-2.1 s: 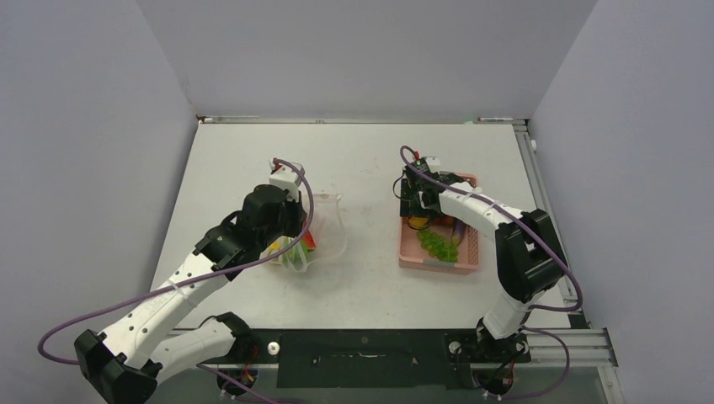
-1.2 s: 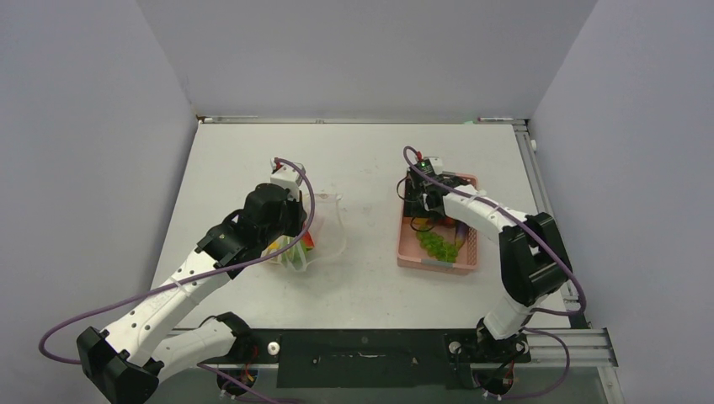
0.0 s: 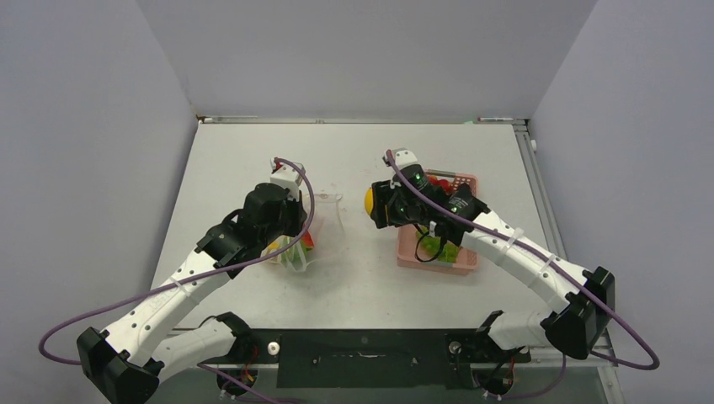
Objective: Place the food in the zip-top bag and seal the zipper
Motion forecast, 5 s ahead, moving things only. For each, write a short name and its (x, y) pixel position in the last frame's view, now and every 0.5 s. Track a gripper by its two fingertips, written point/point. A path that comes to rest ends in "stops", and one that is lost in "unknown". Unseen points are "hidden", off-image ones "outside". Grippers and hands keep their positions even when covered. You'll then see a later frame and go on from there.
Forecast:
yellow lemon: (375, 202) (333, 216) (321, 225) (318, 230) (314, 241) stops
robot's right gripper: (374, 215)/(390, 210) (337, 229)/(352, 221) (321, 237)/(336, 228) (311, 234)/(330, 223) (310, 231)/(332, 219) (350, 208)/(374, 200) (389, 198)/(413, 191) (404, 199)/(423, 186) (407, 191)/(418, 177) stops

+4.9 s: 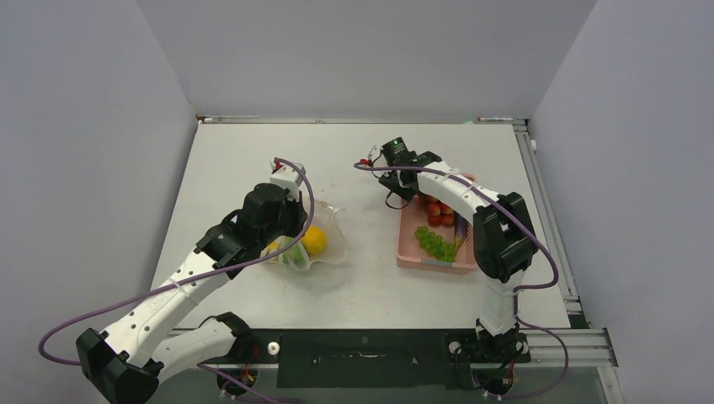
bunch of red fruit: (440, 209) (440, 210) (436, 202) (433, 193) (410, 194) (386, 196) (360, 204) (338, 231) (329, 237) (327, 239) (319, 241)
purple eggplant: (461, 219) (461, 219) (460, 220) (459, 221) (453, 219) (448, 218) (442, 215) stops
robot's right gripper: (410, 190)/(416, 180) (414, 192)/(420, 184) (418, 190)/(420, 188) (424, 171)/(426, 169) (416, 160)/(419, 159) (384, 167)/(387, 165) (350, 183)/(353, 181) (327, 213)/(330, 210) (319, 218)/(321, 216) (319, 221)/(321, 219) (308, 222)/(311, 220)

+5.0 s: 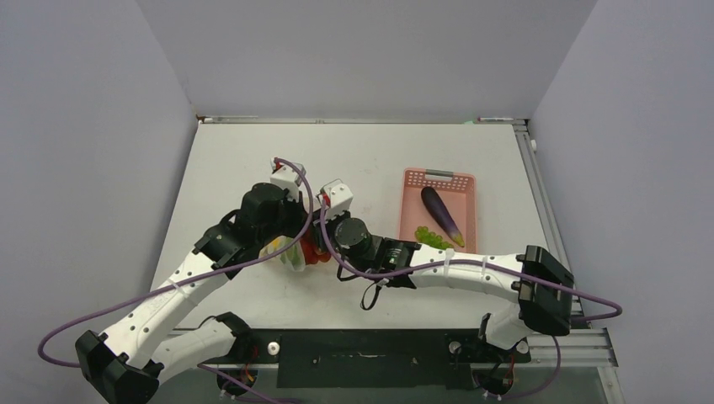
clear zip-top bag: (306, 235) (305, 235) (307, 236) (311, 240) (314, 242) (315, 242) (317, 242) (317, 242) (323, 240) (336, 232) (335, 236)
bunch of red fruit: (318, 241) (317, 238) (320, 237) (326, 237) (331, 238) (331, 237) (330, 237) (331, 238) (332, 235) (338, 226) (333, 229)
green leafy vegetable: (292, 254) (292, 254) (295, 256) (301, 260) (304, 262) (304, 262) (305, 261) (306, 262) (314, 266) (348, 257) (350, 258)
yellow bell pepper: (273, 248) (273, 248) (276, 251) (282, 256) (286, 259) (286, 259) (287, 259) (288, 259) (298, 262) (340, 269) (336, 274)
robot's right gripper: (308, 220)/(311, 218) (312, 207)/(315, 207) (315, 211)/(318, 211) (314, 210)/(335, 208) (325, 205)/(352, 200) (350, 227)/(373, 224) (363, 250)/(382, 250) (353, 251)/(368, 253) (359, 244)/(359, 244) (356, 209)/(356, 209) (366, 234)/(366, 234)

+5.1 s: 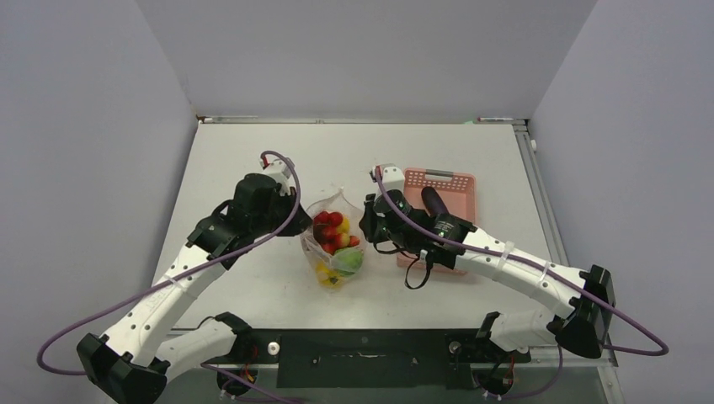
purple eggplant: (441, 214) (441, 214) (441, 214) (441, 214) (441, 214) (441, 214) (441, 214) (441, 214) (442, 216) (433, 204) (421, 186)
yellow bell pepper: (329, 276) (348, 276) stops
orange-red food piece: (354, 241) (369, 243) (368, 243) (366, 243) (366, 243) (366, 242) (363, 238) stops
robot's right gripper: (361, 223)/(361, 223) (363, 223)/(363, 223) (364, 222)/(364, 221) (359, 222)/(371, 220) (376, 190)/(401, 188) (425, 188)/(452, 189) (433, 203)/(460, 205) (428, 206)/(454, 208) (428, 214)/(452, 215) (434, 214)/(447, 214) (440, 192)/(454, 191)

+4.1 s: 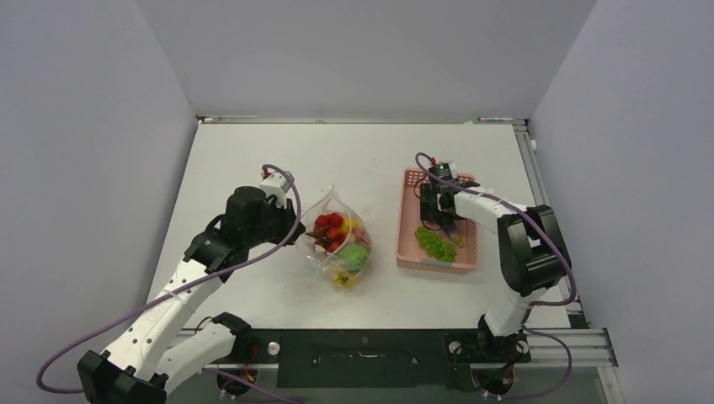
purple eggplant: (442, 217) (430, 199) (417, 182) (399, 166) (349, 163) (330, 188) (330, 204) (333, 216) (336, 228) (338, 234) (338, 236)
robot's left gripper: (304, 227)/(304, 227) (304, 227)/(304, 227) (304, 227)/(304, 227) (305, 226)/(305, 226) (310, 227)/(310, 227) (316, 227)/(316, 227) stops
robot's right gripper: (429, 217)/(450, 216) (436, 213)/(449, 212) (436, 185)/(450, 185) (390, 171)/(404, 170) (335, 174)/(347, 170) (316, 193)/(329, 190) (320, 222)/(333, 218) (321, 221)/(335, 219) (318, 224)/(344, 219) (327, 202)/(352, 199) (331, 204)/(344, 201)

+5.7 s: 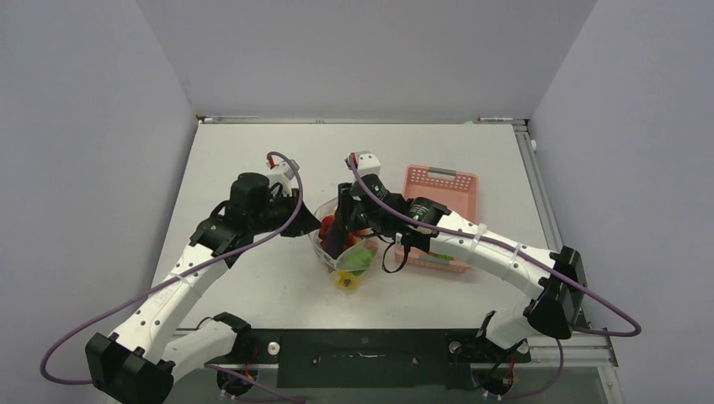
green grape bunch: (434, 241) hidden hidden (434, 241) (434, 241) (434, 241) (436, 242) (437, 242) (439, 238) (441, 224) (442, 215)
robot's right gripper: (336, 215)/(343, 213) (323, 236)/(328, 233) (320, 241)/(326, 238) (337, 227)/(350, 221) (406, 199)/(425, 198) (431, 223)/(454, 223) (429, 235)/(455, 236) (420, 240)/(446, 240) (427, 241)/(436, 241) (432, 233)/(438, 233) (433, 190)/(440, 190)

